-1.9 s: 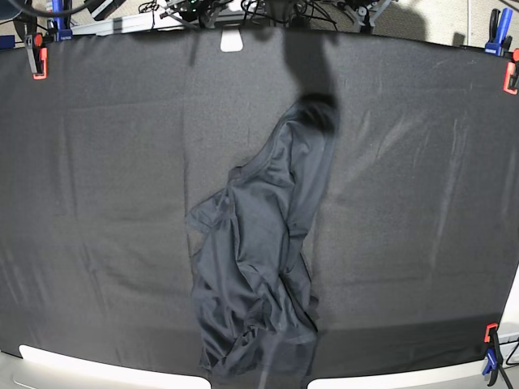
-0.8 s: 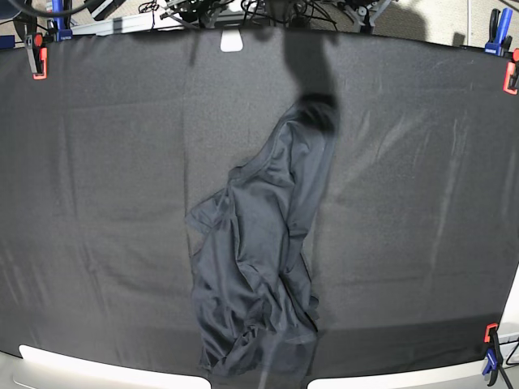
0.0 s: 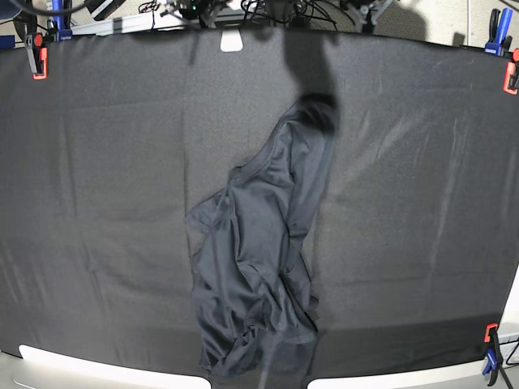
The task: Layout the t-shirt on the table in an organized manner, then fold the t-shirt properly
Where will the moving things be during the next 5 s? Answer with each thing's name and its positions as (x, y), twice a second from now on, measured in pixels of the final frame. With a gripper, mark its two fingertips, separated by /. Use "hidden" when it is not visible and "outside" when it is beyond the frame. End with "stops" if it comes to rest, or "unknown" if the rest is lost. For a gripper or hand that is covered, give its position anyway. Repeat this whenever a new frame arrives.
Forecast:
robot's left gripper: (354, 10)/(347, 9) outside (423, 17)/(414, 13) (431, 71)/(422, 67) (436, 93)/(426, 89) (436, 94)/(426, 91) (437, 107)/(427, 103) (438, 111)/(428, 107) stops
robot's right gripper: (229, 13)/(218, 16) outside outside (248, 12)/(235, 26) (224, 120)/(208, 133) (221, 206)/(195, 215) (256, 205)/(233, 210) (248, 202)/(228, 209) (238, 169)/(218, 184) (195, 165)/(176, 183) (145, 190)/(125, 203)

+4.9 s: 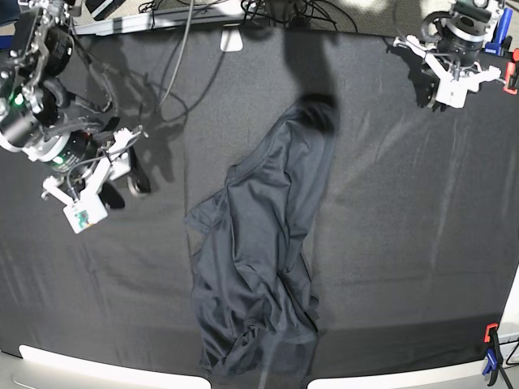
dark grey t-shirt: (263, 254) (263, 254) (263, 254) (263, 254) (248, 251) (226, 247) (173, 241) (138, 241) stops
robot's left gripper: (438, 111)/(428, 107) (437, 111)/(427, 108) (437, 111)/(427, 107) (436, 111)/(427, 107) (437, 111)/(427, 107) (437, 111)/(427, 107) (436, 111)/(426, 107) (428, 142)/(418, 139) (397, 221)/(387, 219) (298, 270)/(289, 269) (276, 284)/(268, 285)
robot's right gripper: (145, 192)/(124, 205) (170, 214)/(152, 222) (239, 229)/(218, 237) (234, 209)/(215, 216) (219, 220)/(218, 221) (93, 261)/(92, 261) (5, 210)/(5, 210) outside (28, 202)/(16, 203) (78, 211)/(66, 213) (83, 210)/(71, 212)

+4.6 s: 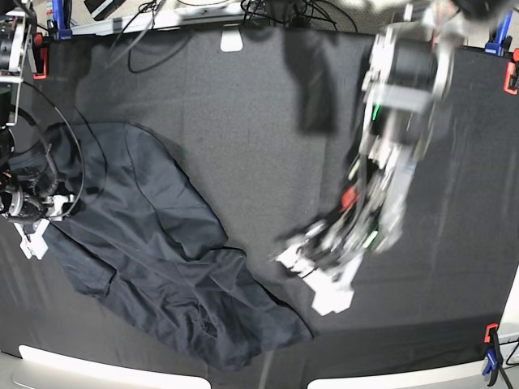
dark grey t-shirt: (136, 240) (136, 240) (136, 240) (136, 240) (136, 240) (136, 240) (136, 240) (136, 240) (142, 241) (163, 242) (172, 241)
robot's left gripper: (285, 275)/(277, 275) (284, 284)/(275, 285) (279, 280)/(271, 281) (248, 262)/(241, 261) (249, 270)/(244, 270) (360, 251)/(357, 251) (411, 206)/(407, 205) (446, 181)/(443, 181) (447, 181)/(444, 180) (449, 181)/(446, 181) (456, 186)/(453, 186)
robot's right gripper: (78, 210)/(66, 212) (84, 209)/(72, 211) (100, 210)/(88, 212) (100, 210)/(88, 212) (114, 243)/(102, 245) (220, 300)/(205, 309) (255, 284)/(237, 298) (247, 278)/(231, 290) (244, 297)/(244, 297) (321, 232)/(321, 233) (342, 162)/(342, 163)

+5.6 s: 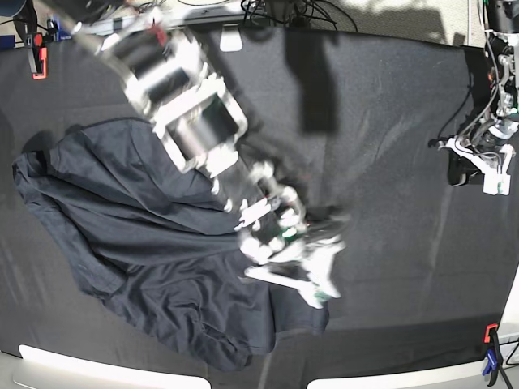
dark grey t-shirt: (172, 241) (172, 241) (172, 241) (183, 234) (212, 211) (230, 191) stops
robot's left gripper: (456, 186)/(452, 185) (456, 186)/(452, 185) (456, 186)/(452, 185) (456, 185)/(452, 185) (456, 185)/(452, 185) (456, 186)/(453, 185) (456, 186)/(452, 185) (455, 185)/(452, 185) (442, 185)/(438, 185) stops
robot's right gripper: (320, 252)/(301, 266) (344, 225)/(330, 244) (323, 235)/(317, 244) (329, 232)/(328, 233) (349, 122)/(349, 123) (322, 51)/(322, 52) (337, 73)/(329, 99) (246, 215)/(224, 234) (169, 261)/(148, 266) (189, 265)/(170, 276) (169, 254)/(150, 262)

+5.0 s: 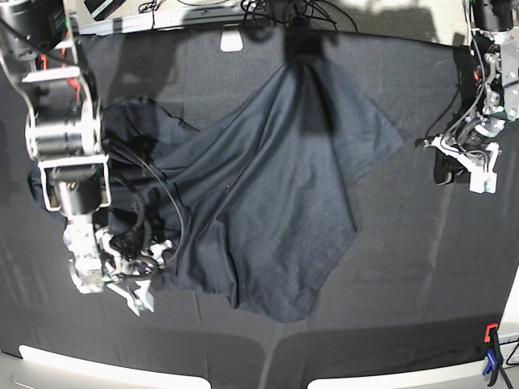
robot's left gripper: (442, 184)/(439, 184) (442, 184)/(439, 183) (441, 184)/(438, 183) (430, 183)/(427, 183) (431, 182)/(427, 182) (431, 182)/(428, 182) (431, 182)/(428, 182) (431, 182)/(428, 182) (432, 183)/(426, 182) (402, 176)/(392, 173) (392, 141)/(382, 138)
robot's right gripper: (169, 254)/(150, 262) (158, 262)/(157, 262) (168, 264)/(151, 276) (182, 248)/(168, 263) (180, 249)/(180, 250) (116, 270)/(115, 270) (26, 266)/(26, 266) (10, 270)/(2, 272) (23, 273)/(8, 274) (53, 278)/(38, 279) (56, 279)/(41, 280)

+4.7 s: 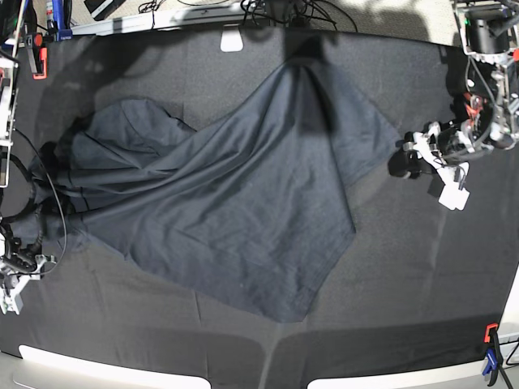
dark grey t-shirt: (224, 191) (224, 191) (229, 192) (258, 178) (270, 170) (271, 169) (271, 169) (271, 169) (275, 173) (288, 187) (297, 197)
robot's left gripper: (398, 163)/(389, 160) (387, 129)/(385, 128) (434, 148)/(434, 148) (481, 112)/(480, 112) (481, 86)/(475, 87) (502, 152)/(489, 151) (415, 252)/(400, 248) (374, 281)/(360, 281) (351, 265)/(339, 262) (400, 280)/(399, 280) (463, 291)/(461, 291)
robot's right gripper: (53, 278)/(38, 279) (61, 280)/(46, 281) (69, 279)/(54, 281) (82, 283)/(68, 285) (110, 285)/(95, 288) (118, 283)/(103, 285) (131, 279)/(117, 283) (135, 261)/(122, 266) (138, 258)/(125, 261) stops

